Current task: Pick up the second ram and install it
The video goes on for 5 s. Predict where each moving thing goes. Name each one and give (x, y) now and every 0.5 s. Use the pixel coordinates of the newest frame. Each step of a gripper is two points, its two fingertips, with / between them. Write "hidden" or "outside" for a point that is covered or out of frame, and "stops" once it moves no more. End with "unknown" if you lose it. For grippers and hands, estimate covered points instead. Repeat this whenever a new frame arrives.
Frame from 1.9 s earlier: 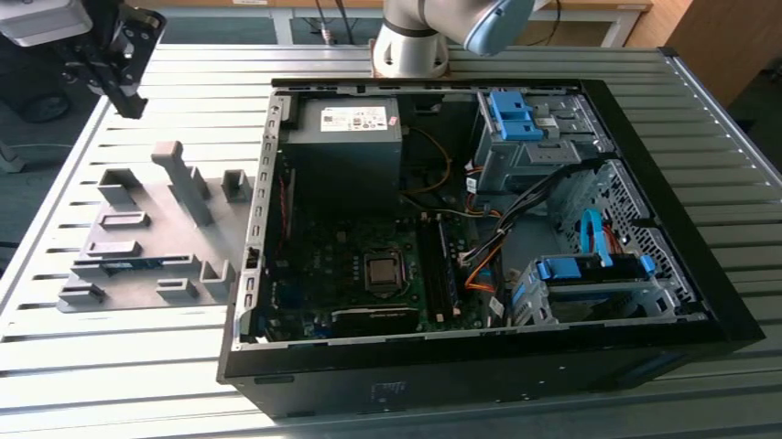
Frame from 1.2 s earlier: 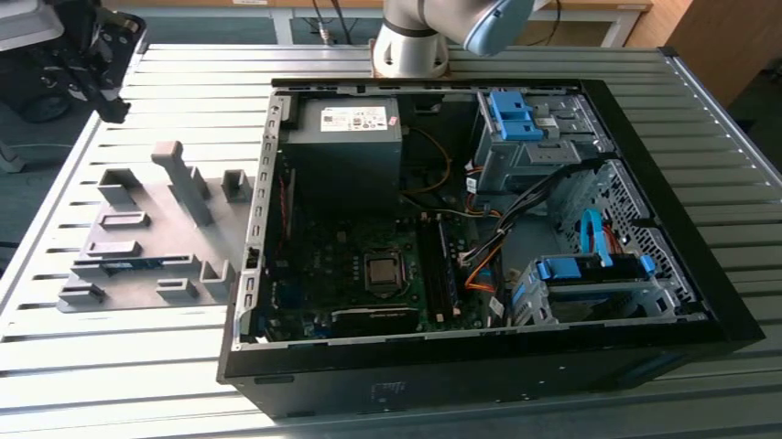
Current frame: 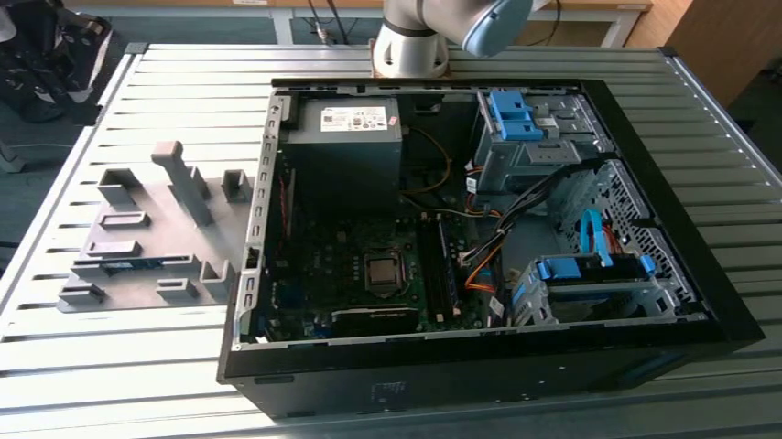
gripper: (95, 121)/(95, 121) (84, 121)/(83, 121) (74, 122)/(73, 121) (70, 122)/(70, 122) stops

